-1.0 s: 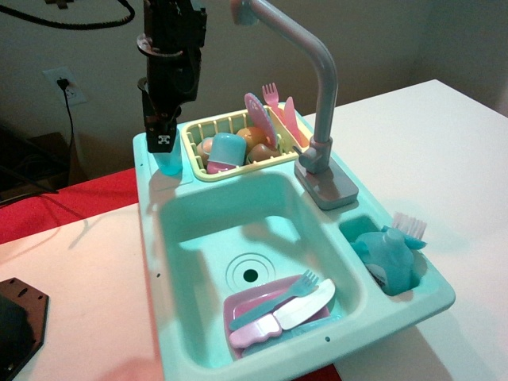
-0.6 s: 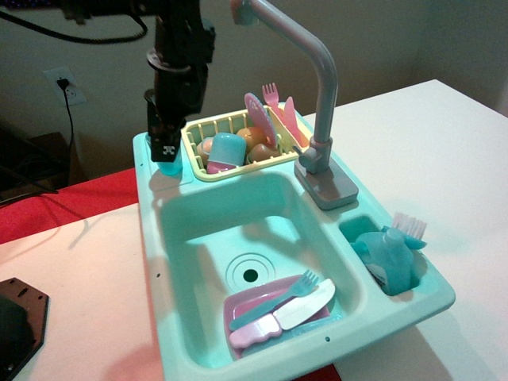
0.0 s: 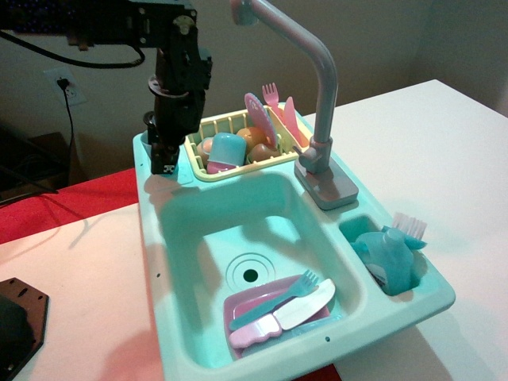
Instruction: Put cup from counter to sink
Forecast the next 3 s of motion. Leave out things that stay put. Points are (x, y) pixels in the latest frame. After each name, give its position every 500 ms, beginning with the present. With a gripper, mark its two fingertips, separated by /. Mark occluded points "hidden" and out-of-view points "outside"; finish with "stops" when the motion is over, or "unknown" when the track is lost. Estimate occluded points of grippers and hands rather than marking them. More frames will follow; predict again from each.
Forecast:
translucent blue cup: (161, 152) (158, 153) (163, 115) (203, 113) (227, 168) (225, 194) (222, 220)
black robot gripper: (163, 174)/(164, 148) (159, 173)/(161, 155) (164, 137)/(166, 121) (210, 136)/(207, 119) (237, 197)/(231, 175) (237, 225)/(228, 199) (237, 253)/(225, 224)

